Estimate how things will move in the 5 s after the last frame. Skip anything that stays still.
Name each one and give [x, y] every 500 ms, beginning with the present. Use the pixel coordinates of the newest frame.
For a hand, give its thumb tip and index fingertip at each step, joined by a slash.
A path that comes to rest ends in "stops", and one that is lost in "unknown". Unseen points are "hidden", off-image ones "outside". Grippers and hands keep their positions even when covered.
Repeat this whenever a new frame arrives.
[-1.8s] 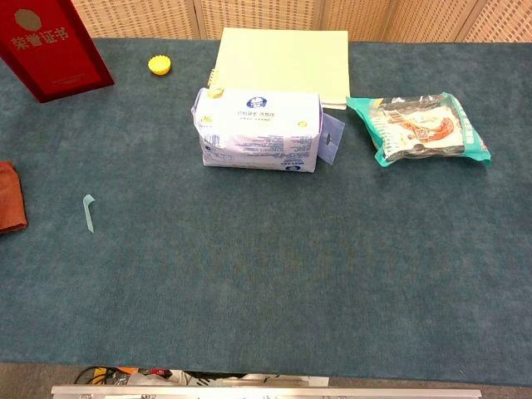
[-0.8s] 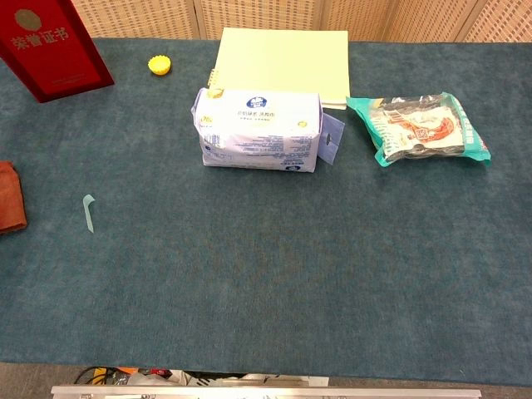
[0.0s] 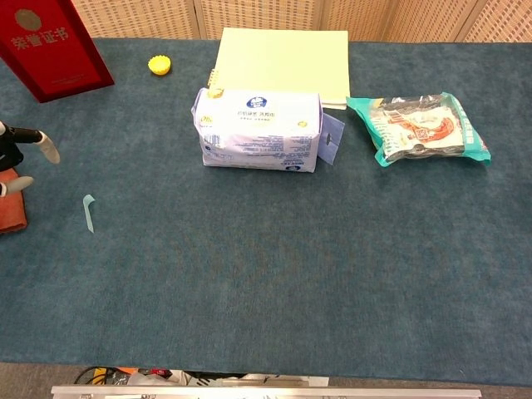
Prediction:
light blue tape strip: [88, 212] [88, 212] [88, 212] [88, 212] [88, 212] [88, 212] [88, 213] [86, 215] [86, 217] [88, 213] [72, 174]
left robot hand: [32, 180]/[57, 161] [54, 202]/[74, 188] [72, 215]/[88, 204] [82, 219]/[98, 208] [84, 221]/[99, 212] [84, 224]/[94, 216] [87, 225]/[92, 219] [90, 225]/[91, 221] [92, 226]/[90, 222] [97, 220]/[93, 217] [83, 182]/[80, 178]

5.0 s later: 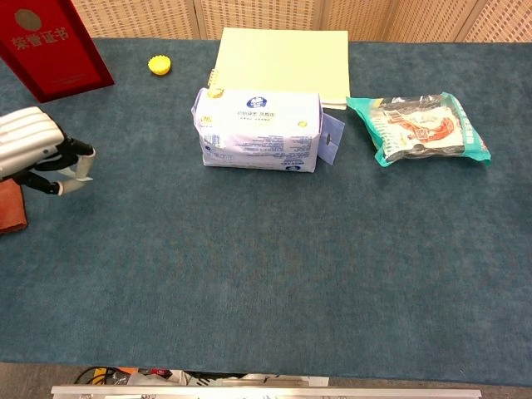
light blue tape strip: [72, 174] [103, 126] [148, 116] [190, 106] [222, 110] [234, 110] [229, 116] [229, 116] [230, 113] [232, 112] [239, 111]
left robot hand: [83, 182]/[80, 178] [114, 136]/[111, 129] [161, 120]/[157, 115] [205, 106]/[199, 101] [237, 112]/[230, 107] [250, 111]/[244, 106] [242, 117]/[236, 113] [242, 117]/[236, 113] [243, 114]/[241, 106] [244, 114]/[270, 52] [252, 112]/[279, 47]

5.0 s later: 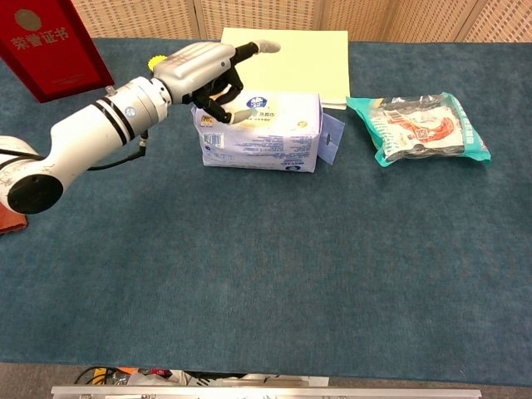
light blue tape strip: [239, 111] [228, 108] [226, 119] [225, 126] [222, 127] [221, 128] stops
left robot hand: [252, 112]/[279, 47] [244, 101]/[264, 39] [239, 118]/[264, 47] [237, 128]/[264, 54] [234, 128]/[259, 57] [234, 133]/[259, 63] [232, 133]/[257, 60] [201, 112]/[217, 27] [128, 100]/[129, 7] [71, 98]/[64, 4] [50, 106]/[44, 16]
right robot hand: outside outside outside outside outside outside outside outside [507, 78]/[471, 61] [461, 69]/[413, 66] [383, 71]/[335, 83]

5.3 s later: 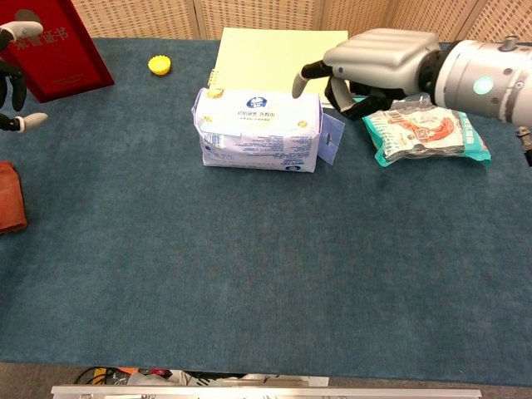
left robot hand: [47, 116]/[42, 28] [42, 118]/[35, 32] [31, 118]/[20, 31] [30, 113]/[18, 25] [28, 114]/[15, 27] [26, 115]/[13, 27] [27, 113]/[14, 26] [29, 113]/[16, 26] [30, 114]/[17, 27] [28, 113]/[15, 26] [24, 114]/[11, 26]
right robot hand: [335, 79]/[296, 96] [269, 107]/[239, 126] [238, 111]/[213, 128] [231, 104]/[207, 121] [222, 109]/[199, 127] [218, 109]/[195, 127] [220, 109]/[197, 127] [228, 108]/[205, 126] [230, 111]/[208, 130] [222, 111]/[200, 130] [215, 112]/[198, 134]

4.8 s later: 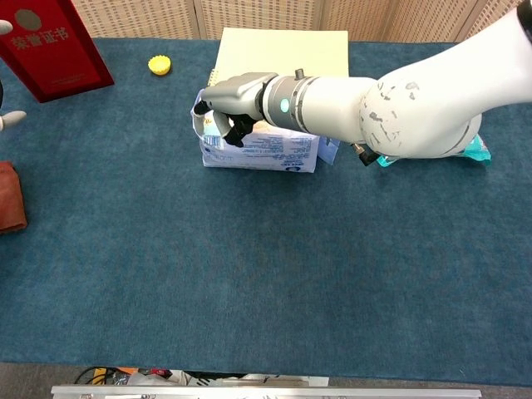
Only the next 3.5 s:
left robot hand: [26, 114]/[12, 27] [22, 113]/[8, 25] [24, 114]/[9, 26] [23, 113]/[9, 27] [21, 114]/[6, 27] [20, 114]/[4, 26] [14, 110]/[2, 23] [5, 106]/[0, 19]
right robot hand: [218, 113]/[199, 135] [212, 110]/[195, 133] [215, 104]/[198, 126] [216, 100]/[198, 121] [214, 99]/[193, 118] [223, 90]/[199, 107] [308, 47]/[277, 56] [412, 0]/[374, 0]

